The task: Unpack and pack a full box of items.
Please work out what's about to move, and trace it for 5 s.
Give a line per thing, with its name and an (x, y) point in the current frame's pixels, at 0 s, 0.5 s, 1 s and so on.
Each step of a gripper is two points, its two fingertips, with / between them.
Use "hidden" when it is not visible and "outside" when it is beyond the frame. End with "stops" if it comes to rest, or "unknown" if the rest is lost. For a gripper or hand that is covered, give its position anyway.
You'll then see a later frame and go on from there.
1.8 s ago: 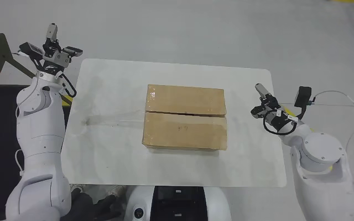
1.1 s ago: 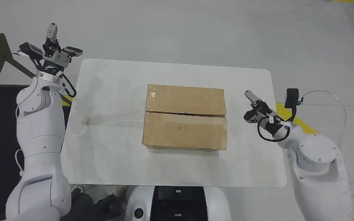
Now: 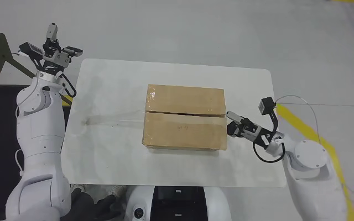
robot's right gripper: (228, 112)/(228, 126) (232, 113)/(227, 127) (238, 116)/(229, 128) (240, 133)/(227, 138) (229, 159)/(222, 161) (219, 167)/(217, 172) (212, 159)/(215, 170) (209, 148)/(214, 163) (212, 152)/(214, 165) (242, 129)/(236, 142) (270, 106)/(255, 123)

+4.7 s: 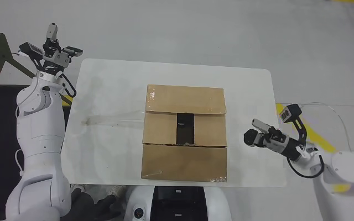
robot's left gripper: (77, 45)/(52, 24) (77, 45)/(52, 24) (77, 45)/(52, 24) (77, 45)/(52, 24) (90, 55)/(67, 35) (113, 73)/(93, 60) (125, 86)/(104, 78) (125, 86)/(104, 78) (142, 100)/(127, 96) (154, 116)/(141, 113) (157, 128)/(148, 122)
robot's right gripper: (254, 121)/(244, 135) (273, 101)/(256, 119) stops

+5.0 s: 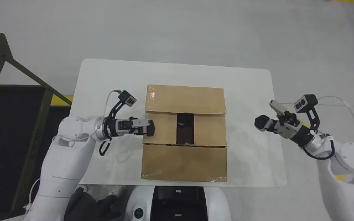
robot's left gripper: (157, 128)/(148, 122) (155, 121)/(148, 112) (156, 111)/(146, 100) (160, 98)/(146, 86) (160, 80)/(142, 64) (163, 70)/(151, 53) (161, 60)/(162, 47) (160, 67)/(173, 61) (158, 72)/(174, 69) (154, 59)/(162, 49) (139, 53)/(135, 43)

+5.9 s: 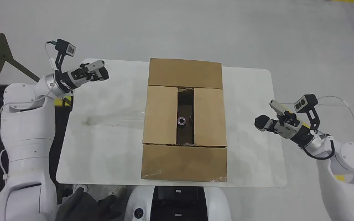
robot's right gripper: (273, 101)/(256, 119) (273, 101)/(256, 119) (273, 101)/(256, 119) (264, 103)/(249, 120) (227, 115)/(224, 127) (199, 119)/(206, 131) (195, 121)/(204, 132) (185, 122)/(195, 131) (166, 124)/(179, 132) (160, 126)/(171, 135) (160, 126)/(167, 133)

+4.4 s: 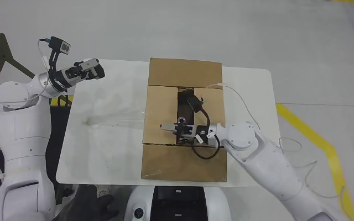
robot's left gripper: (105, 68)/(96, 61) (105, 68)/(96, 61) (105, 68)/(96, 61) (105, 68)/(96, 61) (105, 68)/(96, 61) (104, 64)/(94, 59) (112, 69)/(98, 65) (112, 65)/(100, 57) (112, 65)/(100, 57) (106, 65)/(95, 57) (109, 77)/(96, 72)
robot's right gripper: (161, 125)/(173, 134) (161, 124)/(168, 133) (147, 139)/(157, 138) (128, 145)/(143, 139) (112, 152)/(131, 145) (102, 157)/(123, 148) (102, 157)/(123, 149) (104, 158)/(124, 150) (104, 158)/(124, 150) (142, 132)/(154, 131) (173, 121)/(181, 127)

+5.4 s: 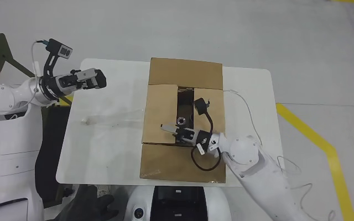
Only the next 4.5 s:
robot's left gripper: (108, 77)/(94, 72) (101, 67)/(81, 60) (104, 61)/(78, 52) (121, 75)/(110, 64) (119, 80)/(113, 68) (127, 93)/(131, 85) (135, 100)/(143, 96) (143, 109)/(153, 106) (140, 103)/(147, 99) (145, 97)/(153, 93)
robot's right gripper: (162, 125)/(171, 132) (142, 129)/(149, 129) (106, 136)/(123, 133) (98, 138)/(118, 136) (119, 127)/(133, 128) (164, 119)/(166, 123) (179, 118)/(177, 123) stops

